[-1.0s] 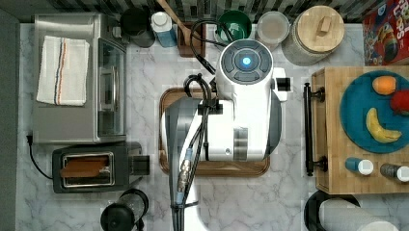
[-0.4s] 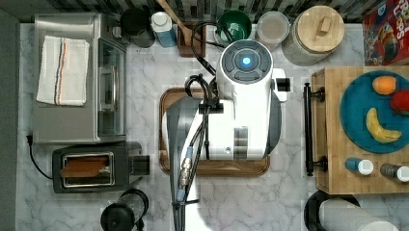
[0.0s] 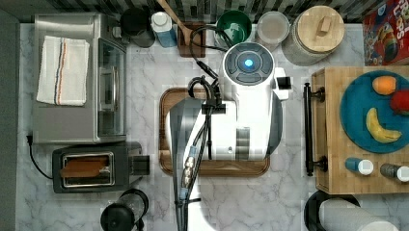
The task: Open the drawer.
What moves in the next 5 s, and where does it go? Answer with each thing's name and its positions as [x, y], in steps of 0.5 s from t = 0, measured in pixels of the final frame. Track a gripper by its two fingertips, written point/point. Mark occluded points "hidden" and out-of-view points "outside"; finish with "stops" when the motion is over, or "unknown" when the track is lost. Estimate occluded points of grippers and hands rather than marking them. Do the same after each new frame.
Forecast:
wooden drawer with black handle: [363, 131] [363, 131] [363, 131] [363, 131] [363, 131] [363, 131] [363, 131] [363, 131] [363, 131] [359, 131] [345, 131]
gripper: [253, 114]/[225, 96] [267, 99]/[235, 94] [289, 98]/[257, 99] [315, 110]/[284, 112] [325, 116]/[295, 117] [322, 113]/[292, 115] [323, 111]/[294, 113] [318, 115]/[290, 117] [315, 123]/[287, 124] [310, 122]/[284, 121] [297, 120]/[271, 117]

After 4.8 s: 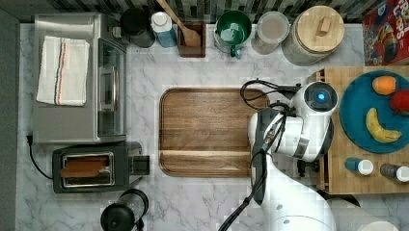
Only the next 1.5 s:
wooden drawer with black handle: [355, 131] [329, 131] [301, 131] [297, 131]
gripper: [305, 120]/[279, 118] [279, 118]/[254, 112] [251, 119]/[226, 113] [247, 121]/[222, 116]

